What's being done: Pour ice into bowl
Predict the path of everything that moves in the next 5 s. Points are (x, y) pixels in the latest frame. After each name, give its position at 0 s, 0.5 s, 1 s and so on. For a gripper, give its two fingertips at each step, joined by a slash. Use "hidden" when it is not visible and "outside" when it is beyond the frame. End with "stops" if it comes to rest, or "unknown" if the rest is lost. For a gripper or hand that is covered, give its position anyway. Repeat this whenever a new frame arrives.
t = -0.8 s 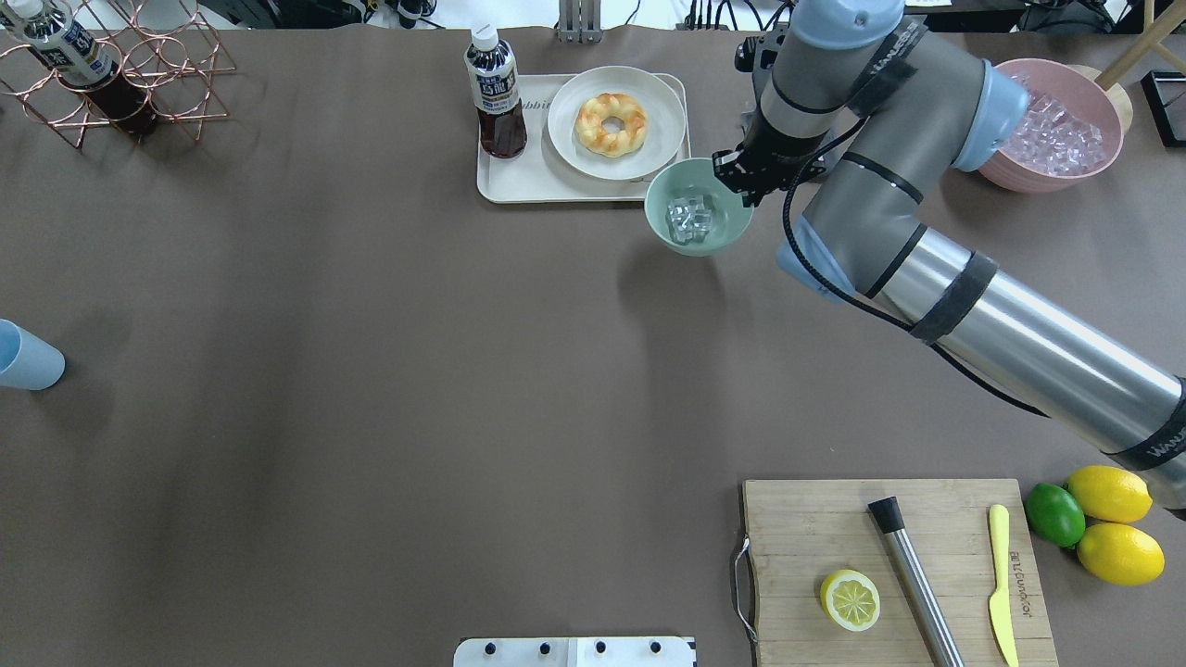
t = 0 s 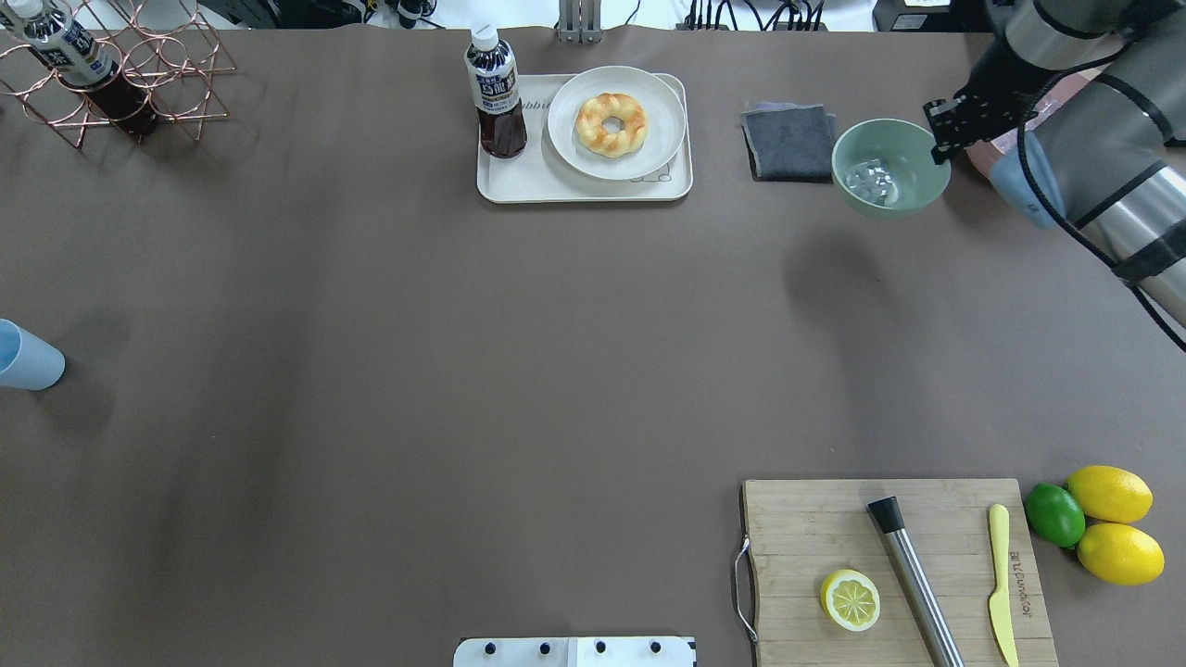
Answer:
green bowl with ice: (889, 167) (1025, 209) (1109, 250) (1146, 279) (1159, 299) (1161, 304) stops
robot's right gripper: (940, 160)/(944, 160) (1067, 197)/(1069, 196) (1156, 236)/(1159, 235) outside outside outside outside outside outside outside outside

